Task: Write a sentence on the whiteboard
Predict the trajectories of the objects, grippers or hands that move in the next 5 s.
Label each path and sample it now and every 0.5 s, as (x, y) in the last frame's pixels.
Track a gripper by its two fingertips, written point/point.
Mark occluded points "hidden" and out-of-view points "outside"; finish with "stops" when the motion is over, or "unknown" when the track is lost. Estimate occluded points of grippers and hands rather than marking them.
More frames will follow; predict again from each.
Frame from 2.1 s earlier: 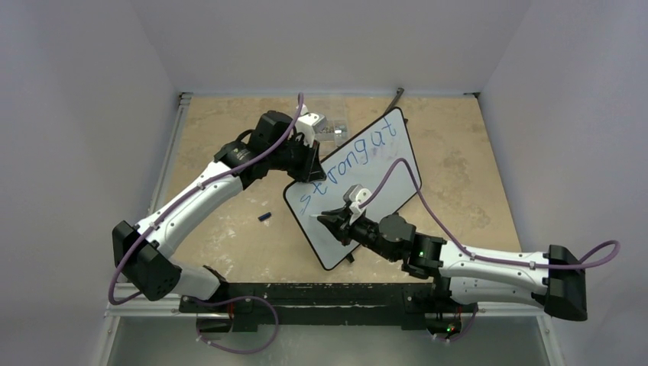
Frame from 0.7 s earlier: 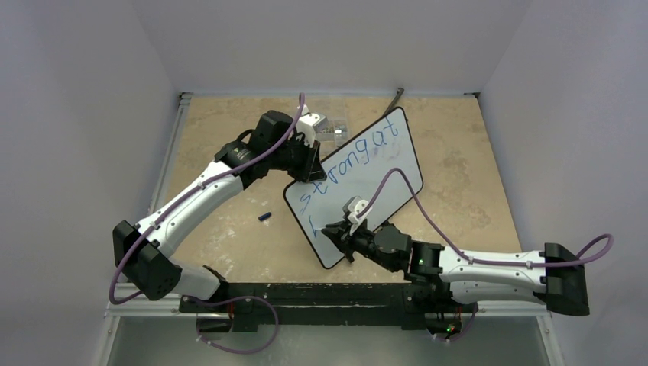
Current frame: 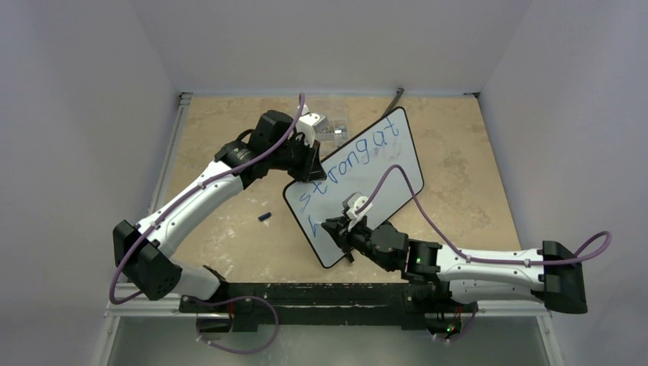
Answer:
white marker pen: (327, 226) (330, 226) (334, 228) (338, 225) (337, 225) (339, 220) (341, 220) (341, 224) (344, 226) (349, 213) (350, 209)
robot's right gripper: (324, 221)/(326, 219) (327, 222)/(330, 220) (329, 224)/(331, 222) (336, 220)/(338, 218) (333, 220)/(335, 218) (337, 214)/(340, 212) (334, 213)/(336, 212) (331, 216)/(333, 215) (341, 221)/(344, 220) (347, 207)/(350, 206) (348, 204)/(350, 203)

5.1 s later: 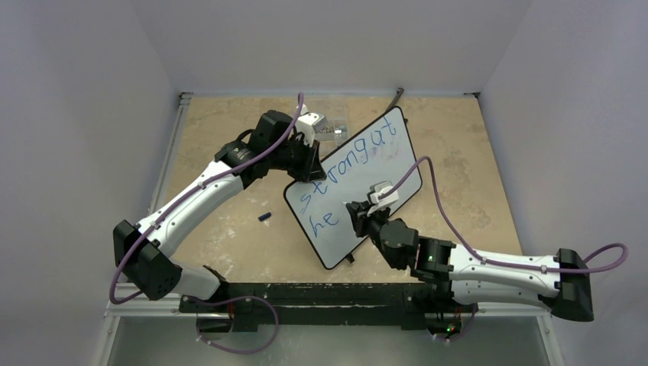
white marker pen: (350, 208) (350, 206) (348, 209) (346, 213) (342, 214) (341, 216) (339, 217) (340, 218) (342, 220) stops
robot's right gripper: (349, 202)/(351, 201) (348, 200)/(351, 199) (347, 201)/(349, 200) (345, 206)/(347, 205) (339, 210)/(341, 208) (339, 211)/(341, 209) (336, 212)/(338, 210) (336, 214)/(338, 213) (339, 216)/(341, 214) (338, 209)/(340, 207) (344, 214)/(346, 213)

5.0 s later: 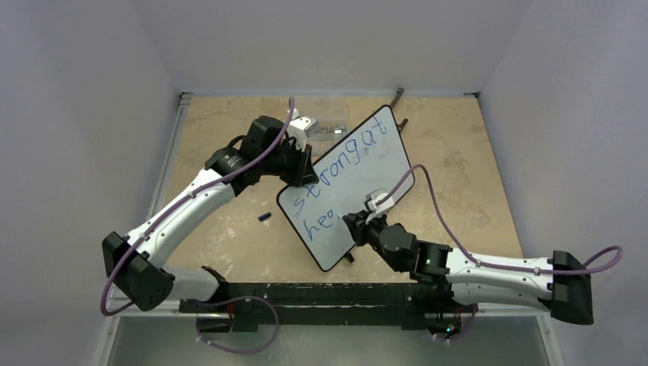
white marker pen: (347, 219) (344, 214) (342, 209) (344, 210) (347, 213) (346, 212) (344, 208) (347, 204) (350, 201) (347, 199) (352, 196)
robot's right gripper: (345, 215)/(347, 214) (345, 209)/(348, 208) (339, 204)/(342, 203) (340, 203)/(343, 201) (345, 208)/(348, 207) (344, 207)/(347, 206) (342, 202)/(344, 201) (347, 199)/(349, 198) (347, 198)/(349, 197) (346, 194)/(349, 193) (351, 190)/(353, 189)

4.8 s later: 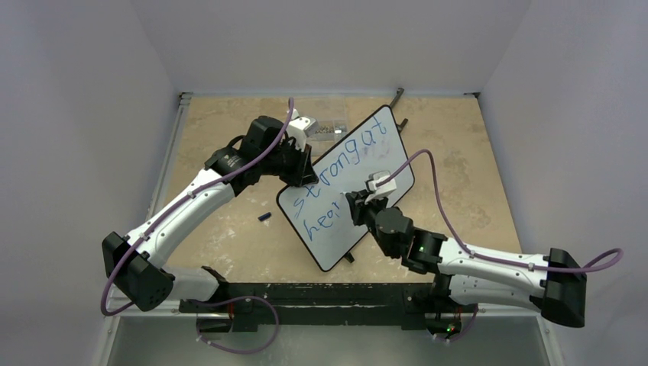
white marker pen: (350, 197) (354, 193) (352, 195) (347, 192) (350, 194) (357, 203) (360, 203) (361, 195) (366, 188) (382, 174) (384, 178)
robot's right gripper: (349, 192)/(351, 191) (353, 188)/(356, 188) (351, 190)/(353, 189) (346, 186)/(348, 185) (348, 189)/(351, 188) (355, 198)/(358, 198) (358, 199)/(361, 198) (359, 190)/(362, 189) (365, 183)/(368, 182) (380, 170)/(382, 170) (381, 174)/(384, 173)

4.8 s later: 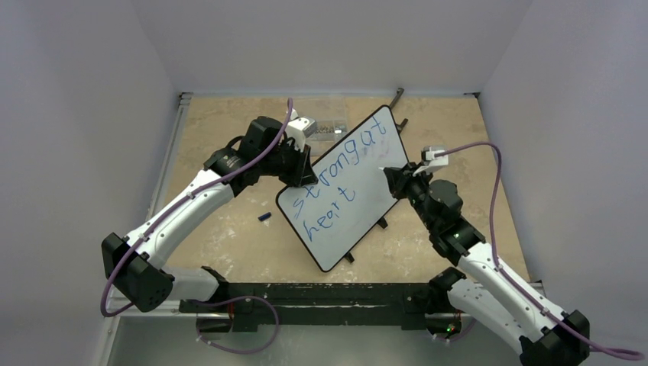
white marker pen: (389, 171) (372, 192) (358, 214) (350, 228) (345, 231) (343, 236) (350, 230) (346, 220) (349, 221) (355, 224) (358, 217)
robot's right gripper: (386, 168)/(389, 168) (369, 185)/(371, 184) (345, 220)/(346, 219) (349, 227)/(350, 226) (341, 229)/(343, 228) (339, 235)/(341, 233) (347, 228)/(349, 227) (341, 215)/(343, 214) (346, 218)/(348, 217) (354, 222)/(356, 221) (355, 214)/(358, 214)

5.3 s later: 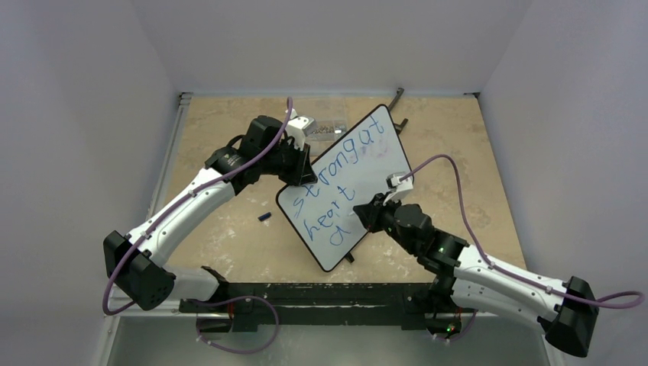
robot's right gripper: (356, 206)/(358, 206) (353, 203)/(355, 202) (352, 203)/(354, 202) (353, 208)/(356, 208) (355, 216)/(357, 215) (361, 221)/(364, 221) (360, 210)/(362, 210) (363, 205)/(365, 205) stops

